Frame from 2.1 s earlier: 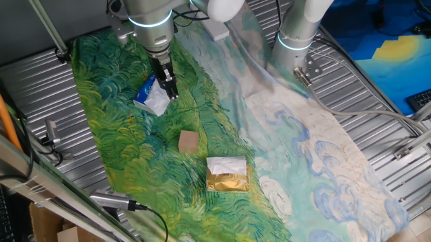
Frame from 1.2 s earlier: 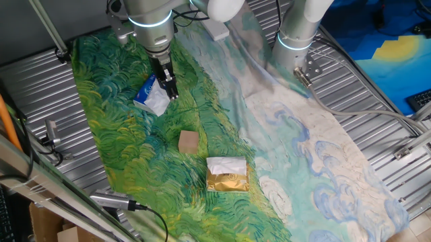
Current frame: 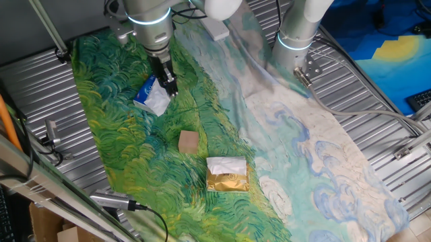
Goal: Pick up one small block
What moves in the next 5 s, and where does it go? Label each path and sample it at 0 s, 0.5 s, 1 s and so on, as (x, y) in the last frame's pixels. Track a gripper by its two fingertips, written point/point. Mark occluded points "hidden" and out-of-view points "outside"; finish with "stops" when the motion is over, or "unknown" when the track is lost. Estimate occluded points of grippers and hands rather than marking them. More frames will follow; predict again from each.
gripper: (173, 96)/(161, 79) (169, 92)/(165, 87) (167, 89)/(167, 89) (167, 91)/(167, 91) (166, 99)/(166, 99) (165, 103)/(165, 103) (165, 103)/(165, 103) (165, 103)/(165, 103) (165, 104)/(165, 104) (175, 110)/(174, 110) (191, 131)/(180, 128)

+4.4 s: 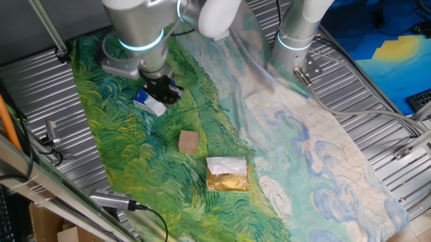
small wooden block: (189, 142) (189, 142) (189, 142) (189, 142) (189, 142) (189, 142) (189, 142) (189, 142) (189, 142) (189, 142) (185, 132)
gripper: (171, 107)/(171, 107) (189, 129)/(181, 126) (199, 136)/(177, 129) (203, 139)/(176, 132) (204, 142)/(177, 135) (203, 142)/(178, 135) (202, 142)/(180, 136) (202, 142)/(180, 136) (201, 142)/(180, 136) (198, 142)/(182, 137) (194, 134)/(178, 129)

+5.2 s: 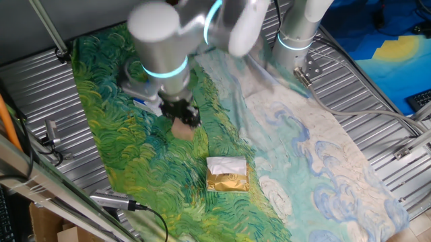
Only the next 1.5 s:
small wooden block: (183, 128) (187, 108) (192, 87) (193, 79)
gripper: (192, 127)/(176, 121) (193, 102)/(175, 96) (198, 82)/(179, 73) (207, 76)/(187, 66)

